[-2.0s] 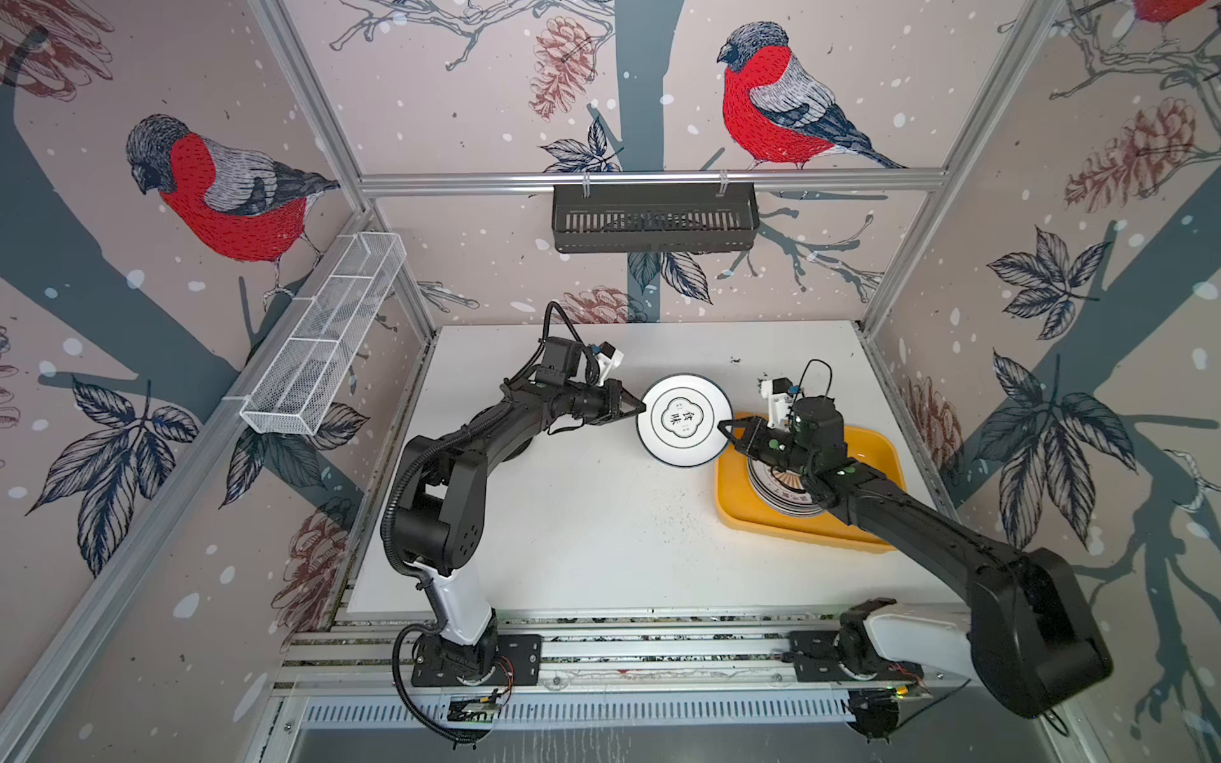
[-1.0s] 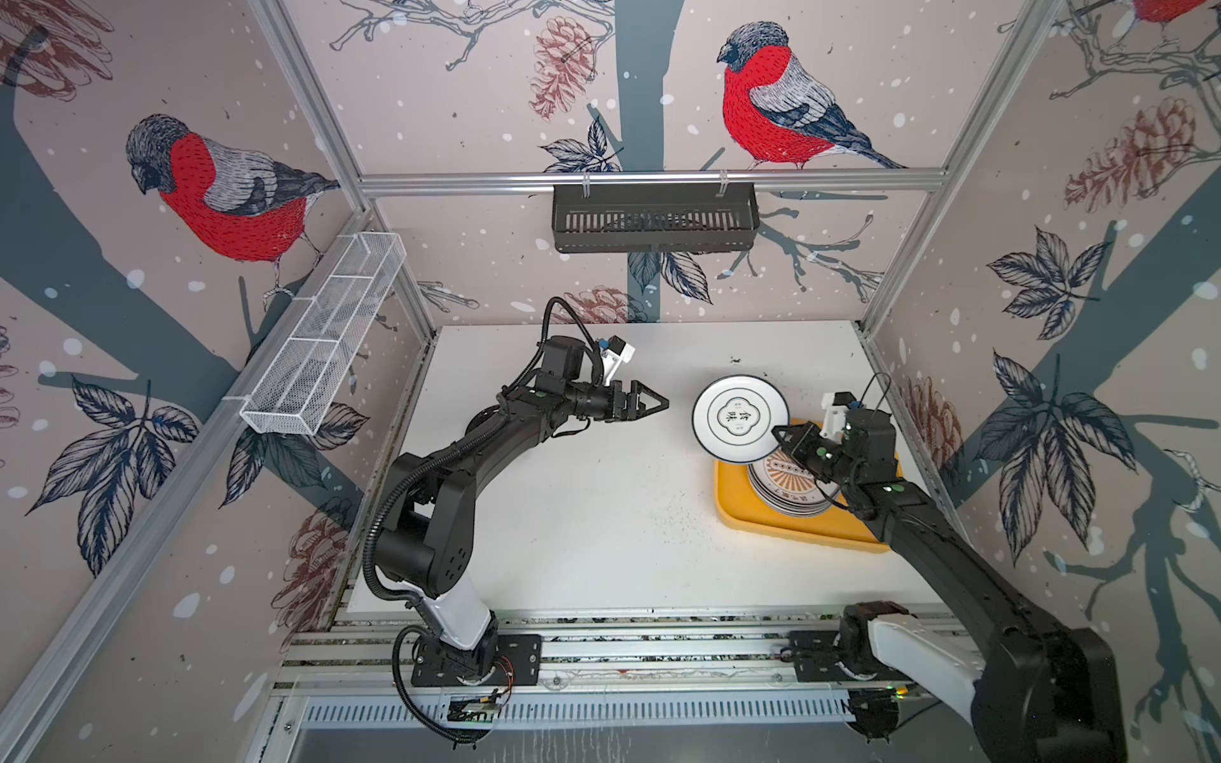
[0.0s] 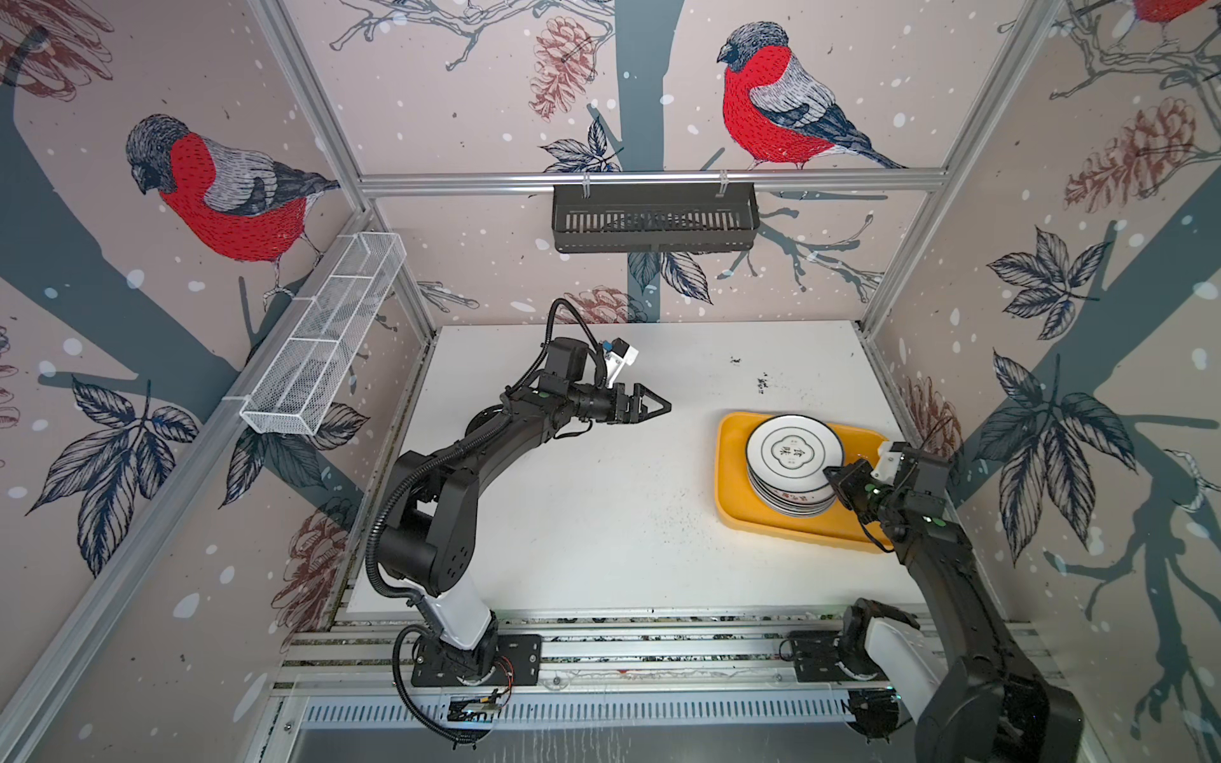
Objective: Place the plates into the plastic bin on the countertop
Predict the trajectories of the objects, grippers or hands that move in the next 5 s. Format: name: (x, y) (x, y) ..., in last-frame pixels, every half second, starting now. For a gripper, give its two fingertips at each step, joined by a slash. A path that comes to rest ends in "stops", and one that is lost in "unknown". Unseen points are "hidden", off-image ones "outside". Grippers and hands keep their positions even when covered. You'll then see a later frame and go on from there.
small black plate: (500, 433) (500, 433) (500, 433) (500, 433) (500, 433) (500, 433) (500, 433) (500, 433) (500, 433) (500, 433) (539, 432)
robot's left gripper: (648, 410)/(669, 408) (648, 411)/(669, 408) (647, 411)/(669, 408) (641, 407)/(666, 405) (610, 401)/(643, 396) (546, 404)/(580, 386) (477, 402)/(516, 381) (441, 421)/(478, 399) (446, 435)/(476, 417) (465, 432)/(488, 418) (513, 424)/(525, 417)
robot's right gripper: (827, 467)/(828, 468) (825, 470)/(828, 476) (824, 464)/(834, 482) (823, 458)/(840, 484) (827, 461)/(849, 491) (827, 459)/(854, 493) (835, 446)/(863, 478) (840, 426)/(871, 455) (828, 411)/(860, 436) (765, 400)/(797, 416) (746, 391)/(778, 406)

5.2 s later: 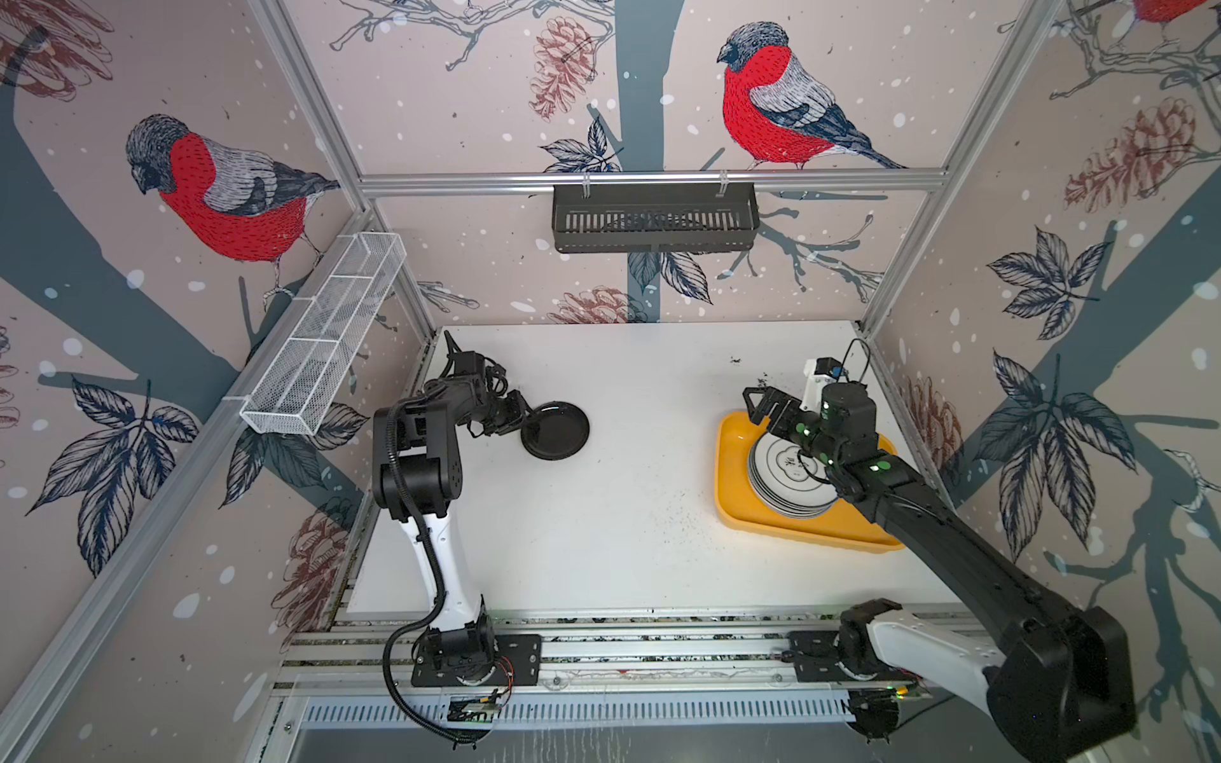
small black plate: (555, 431) (597, 433) (599, 425) (613, 412) (628, 399) (630, 397) (630, 397) (642, 394) (660, 389) (705, 398) (766, 416)
robot's left gripper: (527, 424)/(538, 418) (568, 430)/(572, 428) (571, 421)/(573, 420) (579, 399)/(581, 398) (597, 396)/(599, 395) (599, 392)/(600, 392) (599, 392)/(601, 391) (597, 391)/(603, 389) (588, 393)/(617, 386) (619, 393)/(648, 397) (677, 432)/(703, 449)
robot's right gripper: (745, 390)/(778, 405) (747, 388)/(780, 404) (749, 389)/(783, 405) (714, 387)/(747, 398) (665, 398)/(696, 405) (654, 396)/(674, 402) (653, 396)/(661, 399) (655, 398)/(657, 399) (675, 397)/(676, 398) (729, 395)/(730, 396) (792, 429)/(793, 430)

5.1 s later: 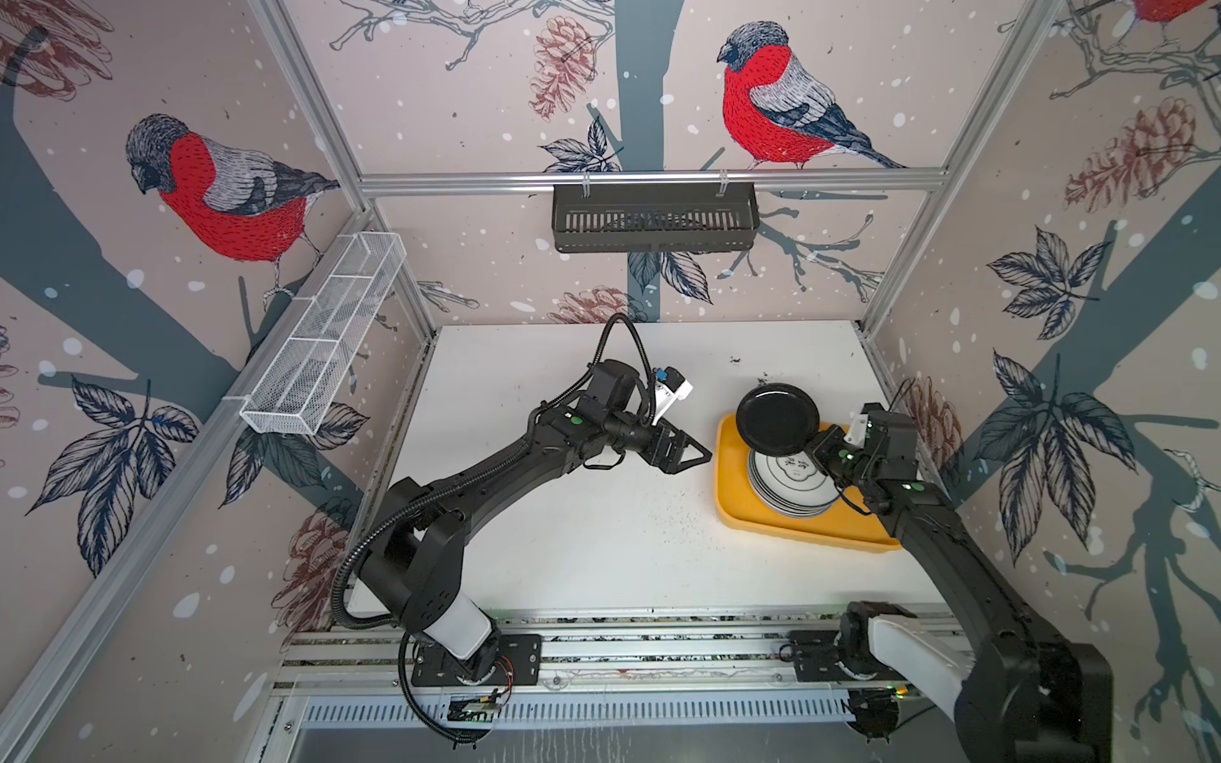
small black plate: (778, 420) (793, 443) (799, 456) stops
robot's left gripper: (684, 438)/(710, 457) (692, 446)/(719, 469) (691, 445)/(719, 467) (688, 444)/(717, 467) (687, 442)/(716, 465) (682, 438)/(712, 462) (655, 419)/(691, 443) (529, 360)/(579, 368) (487, 405)/(538, 405) (452, 440)/(499, 429) (461, 440)/(507, 432)
robot's right gripper: (801, 434)/(802, 436) (826, 461)/(827, 462) (823, 471)/(824, 473) (821, 474)/(823, 478) (822, 468)/(829, 479) (823, 452)/(842, 478) (842, 417)/(875, 447) (844, 405)/(891, 428) (842, 409)/(891, 430) (828, 430)/(875, 447) (825, 436)/(873, 451)

